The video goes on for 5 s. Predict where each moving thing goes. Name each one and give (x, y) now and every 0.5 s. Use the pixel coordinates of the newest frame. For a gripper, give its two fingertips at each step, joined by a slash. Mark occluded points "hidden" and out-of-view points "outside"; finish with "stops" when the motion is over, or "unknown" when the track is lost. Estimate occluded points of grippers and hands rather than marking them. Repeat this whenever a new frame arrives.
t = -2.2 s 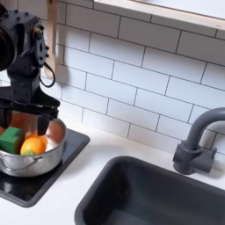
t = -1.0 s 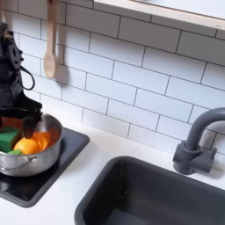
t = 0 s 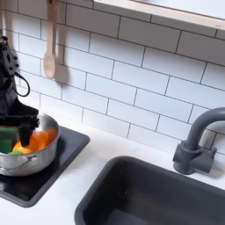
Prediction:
green block: (5, 142) (2, 142) (1, 142) (1, 142) (1, 142) (1, 142) (1, 143) (0, 144) (0, 145) (2, 146) (6, 146)
orange toy carrot: (29, 145) (24, 145) (22, 144) (23, 144) (23, 144) (22, 144) (21, 144) (20, 145) (23, 145) (30, 145) (33, 145)
steel pot: (21, 142) (17, 142) (16, 142) (16, 142) (16, 142) (16, 142) (15, 143) (14, 143) (13, 144) (13, 144) (16, 144)
gripper: outside/(23, 137) outside/(19, 133) outside/(22, 135) outside/(25, 134) outside/(25, 134) outside/(18, 128) outside/(14, 126) outside/(14, 130) outside/(14, 133) outside/(13, 143) outside/(15, 144)

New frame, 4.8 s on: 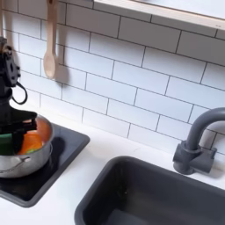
green block: (4, 147) (10, 144) (16, 131) (19, 119) (35, 111) (59, 119) (90, 138) (115, 157) (122, 178) (129, 199) (122, 223)
orange toy carrot: (31, 145) (35, 145) (32, 144) (23, 144) (25, 144) (25, 144) (23, 144) (21, 144) hidden hidden hidden
steel pot: (14, 144) (18, 144) (21, 143) stops
gripper: outside/(14, 144) (5, 143)/(20, 141) (10, 126)/(25, 125) (9, 112)/(25, 112) (22, 104)/(38, 103) (56, 106)/(71, 106) (90, 120)/(105, 122) (113, 151)/(128, 154) (124, 180)/(140, 184) (130, 190)/(144, 196) (125, 192)/(152, 205)

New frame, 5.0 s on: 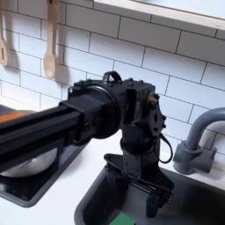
orange toy carrot: hidden (24, 144) (24, 144) (24, 144) (24, 144) (24, 144) (24, 144) (21, 146) (21, 151) (29, 155) (39, 159)
steel pot: (21, 143) (21, 143) (21, 143) (21, 143) (21, 143) (21, 143) (21, 143) (21, 143) (19, 148) (24, 152) (33, 155)
gripper: (125, 192)/(152, 205) (110, 171)/(139, 183) (83, 146)/(111, 156) (58, 128)/(86, 137) (39, 118)/(68, 126) (32, 120)/(61, 127) (33, 134)/(61, 142) (38, 150)/(64, 159) (51, 158)/(57, 160) (66, 162)/(66, 162) (74, 166)/(75, 166)

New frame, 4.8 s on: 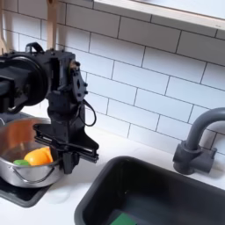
orange toy carrot: (37, 157) (42, 161) (49, 169) (55, 172) (60, 175) (65, 178) (63, 176) stops
steel pot: (30, 153) (39, 159) (47, 167) (50, 168) (53, 170) (56, 171) stops
gripper: (71, 164)/(72, 164) (79, 170)/(80, 170) (87, 181)/(88, 181) (92, 184)/(93, 184) (90, 184)/(100, 188) (80, 152)/(109, 162) (51, 123)/(83, 129) (14, 111)/(48, 114) outside/(24, 112) outside outside

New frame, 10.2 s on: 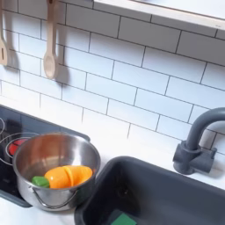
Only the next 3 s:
gripper: outside outside outside outside outside outside outside/(22, 130)

